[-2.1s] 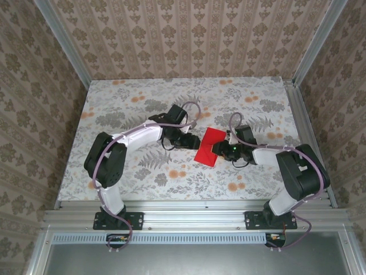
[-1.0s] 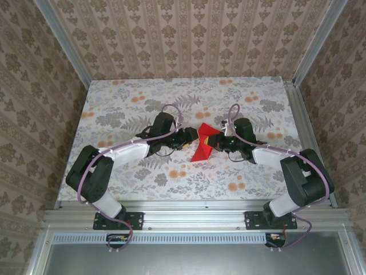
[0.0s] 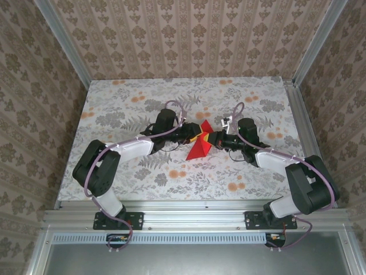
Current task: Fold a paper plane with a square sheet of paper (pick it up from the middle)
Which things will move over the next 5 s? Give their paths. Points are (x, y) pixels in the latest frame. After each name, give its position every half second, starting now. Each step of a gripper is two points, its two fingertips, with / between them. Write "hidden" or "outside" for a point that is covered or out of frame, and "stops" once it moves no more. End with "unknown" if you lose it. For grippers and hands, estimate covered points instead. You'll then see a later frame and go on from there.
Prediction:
red paper sheet: (202, 141) (201, 141) (204, 137) (206, 134) stops
robot's left gripper: (199, 135)/(202, 132) (199, 136)/(204, 132) (202, 134)/(204, 131) (202, 134)/(205, 132) (203, 134)/(204, 132) (203, 134)/(204, 134) (204, 134)/(204, 133) (205, 130)/(205, 130) (205, 130)/(206, 129) (203, 131)/(204, 129) (202, 133)/(204, 131)
robot's right gripper: (204, 139)/(204, 139) (204, 139)/(205, 139) (205, 138)/(205, 138) (206, 139)/(206, 139) (207, 139)/(207, 139) (208, 139)/(208, 140) (213, 140)/(217, 144) (212, 137)/(216, 143) (210, 135)/(213, 141) stops

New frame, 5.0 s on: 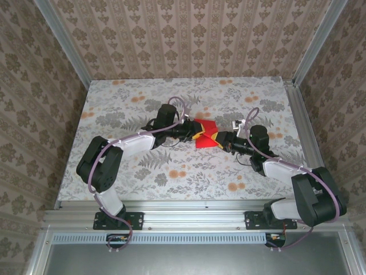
red paper sheet: (206, 133) (210, 136) (230, 136) (216, 142) (196, 153) (193, 154) (193, 154) (193, 154) (192, 154) stops
robot's left gripper: (202, 133)/(204, 131) (194, 135)/(200, 130) (183, 128)/(191, 124) (159, 131)/(168, 126) (155, 137)/(163, 131) (161, 144)/(168, 139) (180, 152)/(186, 151) (184, 156)/(189, 155) stops
robot's right gripper: (211, 137)/(212, 139) (215, 142)/(215, 142) (231, 144)/(231, 144) (209, 154)/(210, 154) (187, 165)/(193, 162) (188, 159)/(198, 158) (203, 166)/(212, 168) (199, 166)/(207, 168) (196, 167)/(202, 169) (196, 167)/(198, 168) (191, 162)/(191, 162)

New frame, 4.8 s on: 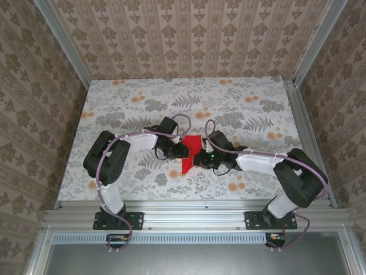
robot's left gripper: (183, 158)/(187, 157) (183, 157)/(187, 157) (181, 154)/(185, 154) (182, 145)/(185, 145) (182, 147)/(186, 147) stops
robot's right gripper: (193, 163)/(194, 164) (188, 160)/(188, 160) (186, 159)/(187, 160) (186, 159)/(187, 159) (186, 158)/(187, 159) (185, 157)/(185, 157) (186, 158)/(186, 158) stops

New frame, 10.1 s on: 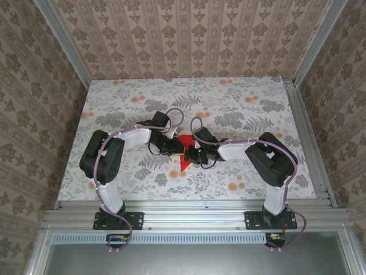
robot's right gripper: (185, 159)/(187, 160) (185, 159)/(187, 160) (185, 159)/(187, 160) (185, 157)/(188, 158) (187, 153)/(189, 154) (192, 156)/(194, 157) (196, 155)/(197, 155) (204, 151)/(205, 152) (188, 158)/(189, 158) (185, 164)/(186, 164) (183, 166)/(184, 167)

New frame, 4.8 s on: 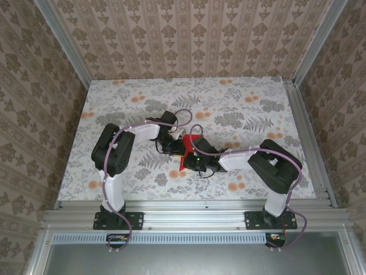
robot's right gripper: (184, 165)/(185, 165) (181, 168)/(183, 168) (180, 168)/(182, 169) (178, 170)/(179, 170) (177, 176)/(178, 176) (193, 157)/(194, 158) (195, 155)/(196, 156) (201, 152)/(202, 152) (205, 149)/(209, 151) (199, 152)/(204, 155) (196, 151)/(200, 153)

